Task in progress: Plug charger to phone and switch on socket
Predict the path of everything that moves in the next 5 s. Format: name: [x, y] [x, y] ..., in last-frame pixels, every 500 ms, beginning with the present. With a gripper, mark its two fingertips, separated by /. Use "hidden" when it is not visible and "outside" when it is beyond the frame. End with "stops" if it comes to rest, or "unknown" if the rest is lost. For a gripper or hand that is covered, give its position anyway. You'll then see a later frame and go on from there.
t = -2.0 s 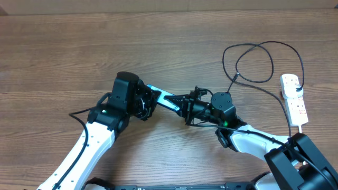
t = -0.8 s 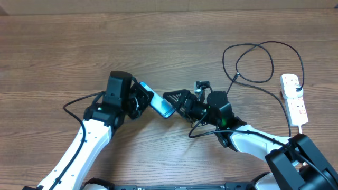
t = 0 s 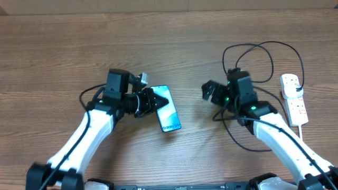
Galaxy phone with blue screen: [166, 109] [171, 108] [171, 108] [166, 103] [162, 98] [157, 92] [157, 91] [158, 91] [158, 90] [156, 80] [157, 78]
black charger cable: [259, 88] [259, 88] [259, 88] [259, 89] [258, 90] [258, 92] [258, 92] [257, 92] [256, 93] [251, 95] [249, 94]
robot's left gripper: [166, 102]/[166, 102] [172, 102]/[172, 102] [172, 102]/[172, 102] [168, 96]/[168, 96] [157, 89]/[157, 89] [159, 87]/[159, 87] [159, 85]/[159, 85] [159, 86]/[159, 86] [160, 84]/[160, 84] [159, 74]/[159, 74] [159, 71]/[159, 71]
robot's right gripper: [204, 87]/[226, 94] [220, 77]/[241, 85] [223, 80]/[237, 87] [225, 81]/[231, 84] [221, 94]/[222, 94] [219, 97]/[230, 101] [216, 96]/[229, 100] [218, 99]/[218, 99] [207, 108]/[207, 108] [188, 122]/[188, 122] [180, 114]/[180, 114]

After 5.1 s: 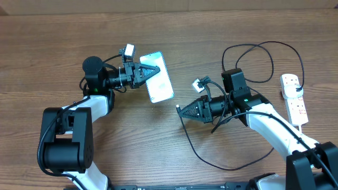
robot's right gripper: [180, 114]/[180, 114] [176, 115]/[176, 115] [175, 110]/[175, 110] [173, 111]/[173, 111] [170, 114]/[170, 114] [170, 112]/[170, 112] [169, 111]/[169, 111] stops

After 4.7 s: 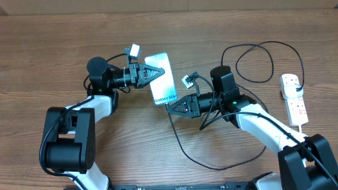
Galaxy phone with blue screen: [161, 79] [161, 78] [163, 82] [168, 86] [171, 84] [172, 85] [171, 85] [170, 84] [170, 83] stops
robot's left gripper: [164, 73]/[164, 73] [164, 73]/[164, 73] [168, 78]/[168, 78] [169, 78]/[169, 78] [174, 79]/[174, 79] [174, 79]/[174, 79] [173, 79]/[173, 79] [174, 78]/[174, 78] stops
robot's right gripper: [169, 110]/[169, 110] [168, 107]/[168, 107] [168, 108]/[170, 107] [179, 113]/[193, 107] [172, 126]/[187, 116] [176, 118]/[181, 115] [178, 114]/[179, 113] [177, 112]/[178, 112] stops

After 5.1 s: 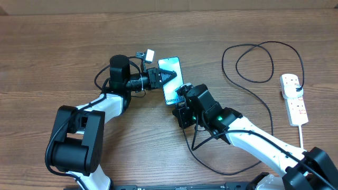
Galaxy phone with blue screen: [172, 81] [175, 85] [173, 105] [171, 103] [168, 102] [173, 107] [173, 108] [171, 107] stops
robot's left gripper: [176, 76]/[176, 76] [178, 82]/[178, 82] [174, 101]/[174, 101] [170, 86]/[170, 86] [171, 98]/[171, 98] [177, 105]/[177, 104] [174, 105]/[177, 104] [170, 105]/[175, 103] [166, 105]/[171, 104] stops
robot's right gripper: [176, 110]/[176, 110] [174, 113]/[187, 109] [185, 109]/[209, 103] [192, 105]/[217, 102] stops

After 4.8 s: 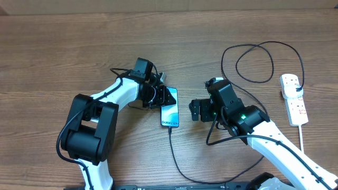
robot's left gripper: [166, 105]/[173, 104] [165, 107]/[172, 105] [163, 106]/[171, 103] [156, 105]/[164, 103] [137, 100]/[146, 99] [102, 93]/[137, 92] [90, 102]/[127, 100] [90, 102]/[127, 100] [90, 102]/[127, 100] [58, 116]/[96, 106] outside/[43, 171]
robot's right gripper: [192, 107]/[216, 104] [192, 107]/[216, 104] [192, 106]/[216, 104] [192, 106]/[217, 105] [218, 97]/[241, 107] [229, 104]/[238, 108] [268, 107]/[269, 108] [308, 103]/[308, 103] [309, 100]/[309, 100] [309, 97]/[309, 97] [304, 98]/[304, 98]

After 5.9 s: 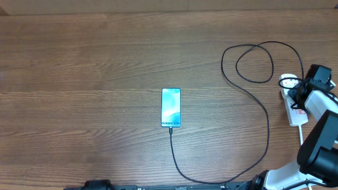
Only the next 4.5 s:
robot's right gripper: [301, 98]/[301, 98] [301, 98]/[301, 98] [308, 94]/[308, 94] [308, 101]/[308, 101] [301, 99]/[301, 99] [299, 99]/[299, 99] [303, 95]/[303, 95] [300, 70]/[300, 70] [300, 97]/[304, 100] [289, 135]/[320, 153]

